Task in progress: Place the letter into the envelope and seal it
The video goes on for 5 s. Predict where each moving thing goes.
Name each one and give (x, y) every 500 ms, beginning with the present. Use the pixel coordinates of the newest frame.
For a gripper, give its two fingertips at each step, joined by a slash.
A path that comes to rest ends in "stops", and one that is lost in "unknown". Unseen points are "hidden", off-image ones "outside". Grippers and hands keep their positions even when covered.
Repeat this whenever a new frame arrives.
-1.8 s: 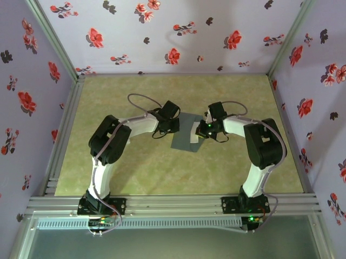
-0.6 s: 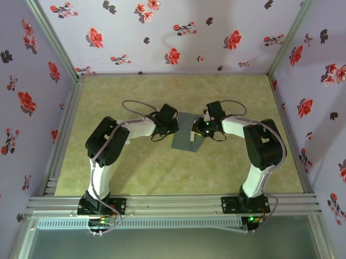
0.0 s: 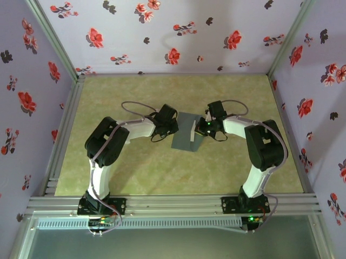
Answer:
robot's left gripper: (174, 129)/(175, 129) (174, 129)/(174, 129) (174, 130)/(174, 130) (173, 131)/(173, 131) (171, 131)/(171, 131) (148, 121)/(164, 114) (112, 132)/(130, 125) (119, 137)/(132, 133) (121, 135)/(132, 133) (122, 135)/(131, 134) (125, 135)/(128, 135)
robot's right gripper: (196, 131)/(196, 131) (193, 133)/(193, 133) (190, 133)/(191, 133) (193, 122)/(195, 124) (199, 117)/(205, 120) (199, 113)/(214, 121) (204, 110)/(217, 116) (197, 114)/(211, 119) (198, 115)/(211, 121) stops

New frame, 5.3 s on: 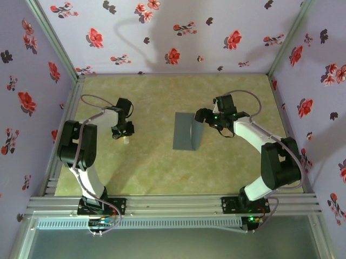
white glue stick: (126, 133) (138, 122) (158, 126) (160, 125) (161, 124) (160, 124) (160, 124) (159, 127) stops
clear glue stick cap: hidden hidden (162, 118) (164, 117) (164, 116) (164, 116) (165, 115) (172, 109) hidden hidden hidden
robot's left gripper: (126, 135)/(128, 134) (139, 123)/(142, 123) (160, 126)/(162, 126) (162, 125)/(164, 125) (163, 124)/(164, 125) (162, 124)/(164, 124) (162, 124)/(163, 124) (161, 128)/(163, 128) stops
robot's right gripper: (198, 117)/(210, 122) (195, 110)/(207, 116) (179, 105)/(187, 108) (167, 112)/(175, 115) (163, 115)/(168, 117) (164, 116)/(166, 116) (165, 114)/(167, 115) (172, 109)/(174, 110) (203, 112)/(205, 113) (227, 128)/(230, 129) (233, 132)/(236, 133)

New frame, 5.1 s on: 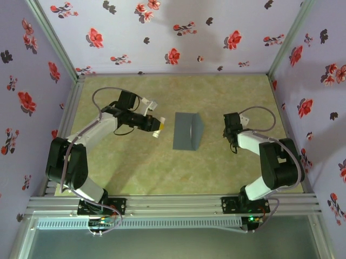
white glue stick: (159, 127) (159, 126) (158, 119) (157, 112) (156, 106) (155, 105) (156, 106) (158, 104) (159, 101) (160, 98) (157, 97)
robot's left gripper: (160, 126)/(162, 127) (161, 125)/(163, 125) (161, 121)/(163, 121) (152, 108)/(154, 107) (156, 105)/(158, 103) (156, 105)/(158, 103) (158, 106)/(160, 104) (158, 106)/(161, 105) (161, 104)/(163, 103) (162, 98)/(164, 97) (163, 95)/(164, 95)
robot's right gripper: (233, 132)/(236, 134) (232, 130)/(237, 133) (229, 123)/(241, 129) (208, 108)/(220, 113) (167, 110)/(174, 112) (155, 120)/(162, 118) (157, 117)/(163, 116) (158, 118)/(161, 117) (159, 115)/(161, 115) (159, 110)/(160, 110) (160, 107)/(161, 108)

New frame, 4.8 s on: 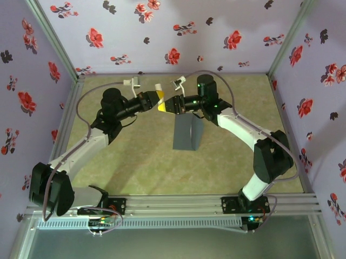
white glue stick: (161, 96) (153, 99) (147, 102) (147, 103) (148, 104) (148, 103) (151, 98) (152, 94) (150, 97) (146, 100) (148, 103)
robot's left gripper: (163, 95)/(164, 95) (158, 101)/(159, 100) (147, 103)/(149, 101) (148, 103)/(150, 102) (149, 103)/(151, 102) (149, 105)/(151, 103) (153, 97)/(155, 96) (154, 91)/(155, 91) (152, 96)/(153, 95) (145, 99)/(147, 98) (148, 103)/(150, 102)
robot's right gripper: (160, 108)/(160, 108) (164, 108)/(169, 109) (160, 119)/(168, 117) (151, 117)/(159, 115) (149, 116)/(154, 115) (150, 117)/(152, 116) (153, 110)/(154, 110) (155, 104)/(155, 105) (160, 105)/(164, 105) (154, 119)/(163, 116) (149, 116)/(158, 113)

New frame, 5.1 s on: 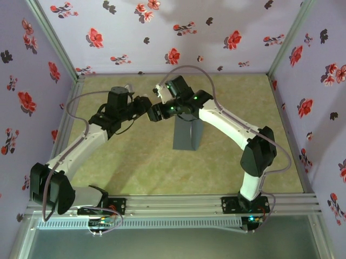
white glue stick: (148, 103) (150, 103) (153, 101) (154, 94) (155, 90) (153, 96) (146, 99) (148, 102) (150, 102) (152, 101) (155, 98)
robot's left gripper: (149, 104)/(151, 102) (151, 103)/(153, 101) (155, 104)/(156, 102) (158, 92)/(158, 92) (159, 88)/(158, 87) (153, 92)/(154, 91) (146, 100)/(149, 99) (148, 103)/(151, 102) (151, 101)/(153, 99) (153, 103)/(155, 102) (160, 98)/(161, 97)
robot's right gripper: (149, 116)/(158, 113) (151, 115)/(155, 113) (154, 115)/(157, 114) (156, 105)/(157, 105) (158, 101)/(158, 101) (163, 109)/(166, 109) (151, 120)/(160, 116) (149, 115)/(158, 112) (149, 114)/(154, 113) (151, 116)/(155, 115) (154, 112)/(156, 112)

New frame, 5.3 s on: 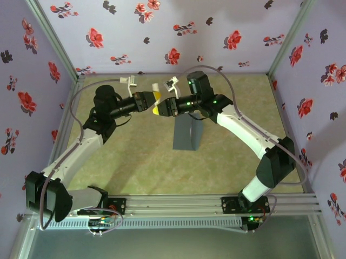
white glue stick: (157, 96) (149, 99) (142, 101) (145, 101) (146, 104) (149, 99) (149, 99) (142, 99) (142, 99) (144, 99) (146, 100)
robot's left gripper: (159, 96)/(161, 95) (144, 97)/(146, 96) (142, 101)/(144, 99) (146, 102)/(148, 100) (146, 105)/(148, 103) (151, 99)/(153, 98) (152, 98)/(153, 97) (140, 97)/(142, 96) (143, 99)/(145, 97) (145, 100)/(147, 99) (147, 100)/(149, 99)
robot's right gripper: (154, 110)/(156, 110) (158, 106)/(166, 105) (146, 113)/(155, 110) (146, 114)/(152, 111) (148, 114)/(151, 113) (152, 109)/(154, 108) (150, 107)/(154, 106) (150, 117)/(158, 114) (144, 116)/(152, 112) (144, 112)/(148, 110) (146, 112)/(148, 111)

